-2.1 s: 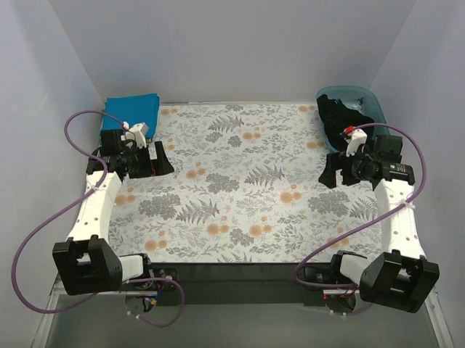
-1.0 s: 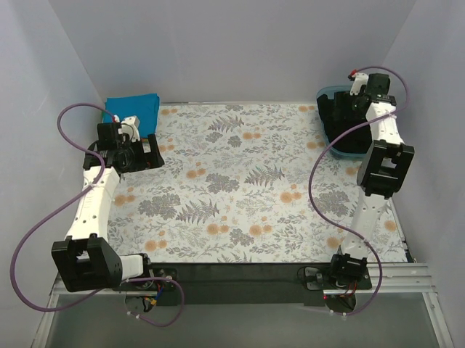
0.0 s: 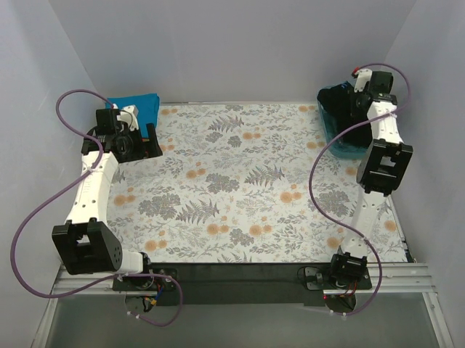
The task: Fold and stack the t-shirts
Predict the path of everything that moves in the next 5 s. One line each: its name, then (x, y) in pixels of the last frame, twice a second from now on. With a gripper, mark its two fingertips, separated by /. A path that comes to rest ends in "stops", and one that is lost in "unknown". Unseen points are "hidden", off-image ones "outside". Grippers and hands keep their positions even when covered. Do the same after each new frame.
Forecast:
black t-shirt: (347, 118) (349, 55) (257, 129) (238, 184) (235, 193) (235, 193) (231, 189) (224, 192) (223, 192) (222, 191) (223, 183)
robot's left gripper: (137, 157)/(162, 152) (140, 153)/(165, 148) (136, 146)/(161, 142) (154, 157)/(175, 164) (214, 189)/(221, 204) (224, 210)/(225, 212) (190, 151)/(192, 152) (165, 158)/(166, 159) (163, 155)/(164, 155) stops
robot's right gripper: (352, 111)/(353, 111) (379, 20)/(381, 19) (262, 116)/(264, 115) (256, 168)/(268, 151) (280, 190)/(290, 185) (283, 193)/(283, 193) (296, 166)/(296, 166) (283, 178)/(287, 174) (275, 198)/(285, 187) (270, 187)/(278, 183) (279, 163)/(279, 163)

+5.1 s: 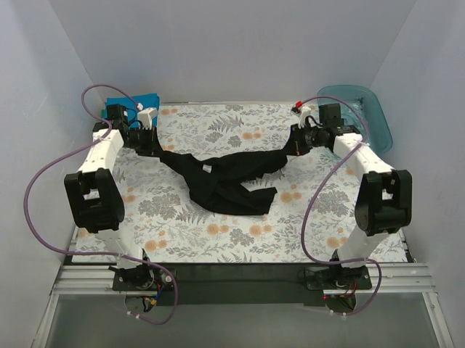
black t-shirt: (224, 181) (216, 184) (204, 196) (201, 195) (203, 193) (205, 179) (201, 165) (207, 180) (229, 200) (240, 213) (243, 218)
robot's left gripper: (165, 155)/(166, 156) (149, 182)/(150, 182) (146, 166)/(156, 169) (194, 221)/(197, 236) (201, 220)/(202, 227) (188, 139)/(189, 140) (132, 105)/(134, 106) (103, 115)/(105, 115) (136, 155)/(138, 156) (147, 170)/(148, 170) (166, 167)/(167, 168)
robot's right gripper: (281, 152)/(281, 152) (234, 165)/(234, 165) (244, 186)/(250, 171) (257, 198)/(262, 191) (255, 205)/(261, 197) (265, 201)/(265, 201) (294, 186)/(294, 186) (311, 202)/(311, 202) (279, 181)/(280, 176) (260, 202)/(260, 202) (267, 228)/(266, 222)

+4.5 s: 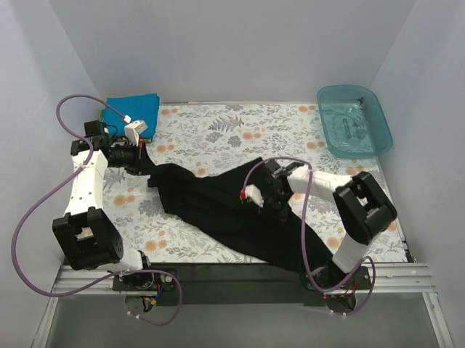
black t-shirt: (240, 214) (243, 218) (246, 222) (248, 221) (250, 219) (251, 219) (252, 219) (252, 219) (252, 216) (251, 208) (240, 144)
robot's left gripper: (158, 170)/(159, 170) (167, 167)/(168, 167) (167, 171)/(168, 171) (164, 178)/(165, 178) (159, 138)/(166, 137) (155, 167)/(168, 164) (174, 150)/(185, 154) (184, 156)/(195, 164) (184, 153)/(187, 155) (170, 123)/(171, 124) (117, 58)/(119, 58)
robot's right gripper: (271, 229)/(271, 229) (275, 177)/(279, 169) (277, 181)/(283, 172) (286, 195)/(286, 195) (303, 177)/(303, 177) (310, 185)/(310, 185) (310, 188)/(310, 188) (309, 188)/(309, 188) (309, 189)/(309, 189) (312, 161)/(312, 161) (345, 84)/(345, 84)

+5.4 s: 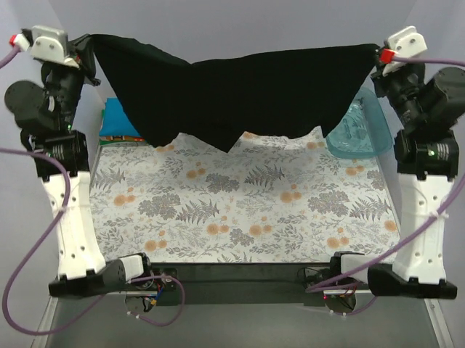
black t-shirt: (231, 94) (226, 142) (231, 171) (239, 198) (240, 202) (241, 203) (242, 205) (246, 214) (248, 219) stops
robot's left gripper: (87, 33)/(89, 34) outside (82, 56)/(85, 56) (158, 104)/(159, 105) (168, 110)/(169, 110) (176, 118)/(178, 119) (182, 137)/(184, 138) (197, 185)/(198, 185) (206, 207)/(207, 208) (205, 211)/(206, 212) (195, 199)/(201, 204)
robot's right gripper: (377, 53)/(377, 53) outside (388, 64)/(388, 64) (332, 115)/(332, 115) (323, 121)/(323, 121) (322, 121)/(322, 121) (326, 122)/(326, 122) (328, 134)/(328, 134) (330, 143)/(330, 143) (331, 151)/(331, 151) (327, 165)/(336, 149)

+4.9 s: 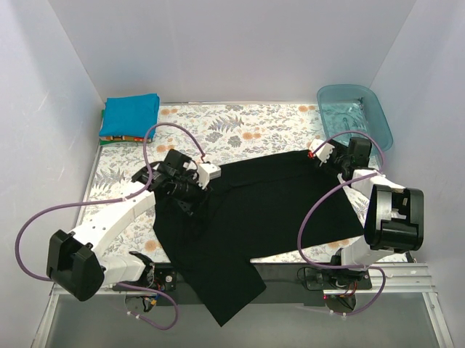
black t-shirt: (248, 220) (248, 220) (247, 220) (222, 202) stops
robot's left gripper: (203, 209)/(208, 215) (171, 194)/(176, 195) (162, 202)/(165, 202) (153, 166)/(157, 166) (160, 158)/(168, 160) (159, 177)/(167, 179) (155, 177)/(163, 178) (164, 184)/(172, 184) (165, 194)/(173, 193) (162, 195)/(169, 193) (163, 197)/(170, 195)
robot's right gripper: (327, 163)/(335, 149) (318, 162)/(322, 153) (308, 190)/(309, 187) (281, 196)/(281, 192) (297, 176)/(300, 170) (307, 170)/(310, 166) (303, 169)/(310, 158) (246, 157)/(250, 148) (203, 169)/(208, 158) (186, 171)/(191, 157) (186, 169)/(187, 166)

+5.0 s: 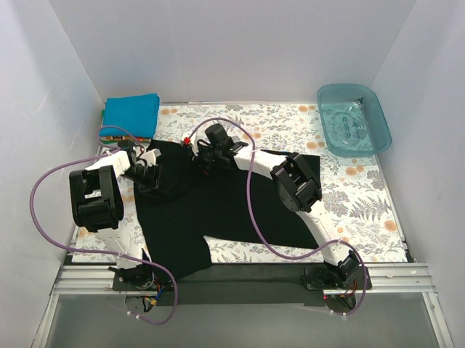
robot's left gripper: (164, 197)/(169, 195) (165, 198)/(167, 197) (165, 199)/(167, 199) (165, 199)/(167, 198) (161, 188)/(162, 187) (157, 181)/(159, 181) (157, 189)/(158, 188) (158, 196)/(159, 196) (157, 202)/(162, 201) (156, 160)/(161, 159) (157, 156)/(161, 155)
robot's right gripper: (188, 171)/(188, 171) (188, 167)/(188, 167) (185, 170)/(188, 161) (188, 171)/(188, 171) (187, 161)/(187, 161) (194, 170)/(194, 170) (197, 175)/(197, 175) (198, 182)/(198, 182) (198, 191)/(199, 184) (267, 151)/(269, 149) (292, 161)/(294, 159)

